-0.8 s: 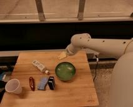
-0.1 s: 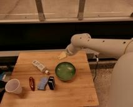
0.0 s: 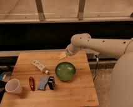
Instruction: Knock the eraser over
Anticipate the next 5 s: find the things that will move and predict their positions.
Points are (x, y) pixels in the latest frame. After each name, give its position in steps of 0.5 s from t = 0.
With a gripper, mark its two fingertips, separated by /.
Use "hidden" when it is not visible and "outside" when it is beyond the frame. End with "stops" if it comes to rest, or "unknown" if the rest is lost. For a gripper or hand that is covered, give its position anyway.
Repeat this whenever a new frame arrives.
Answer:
black eraser with white stripes: (52, 83) (52, 83) (52, 83) (52, 83) (52, 83) (52, 83) (52, 83) (52, 83) (51, 83) (48, 82) (43, 82)
robot's right gripper: (59, 59)/(71, 55) (59, 59)/(71, 55) (61, 59)/(69, 55) (67, 60)/(69, 59) (68, 65)/(69, 64) (67, 72)/(68, 71) (66, 77)/(67, 76) (64, 81)/(65, 80) (60, 88)/(61, 87) (53, 85)/(53, 84) (51, 77)/(51, 77)

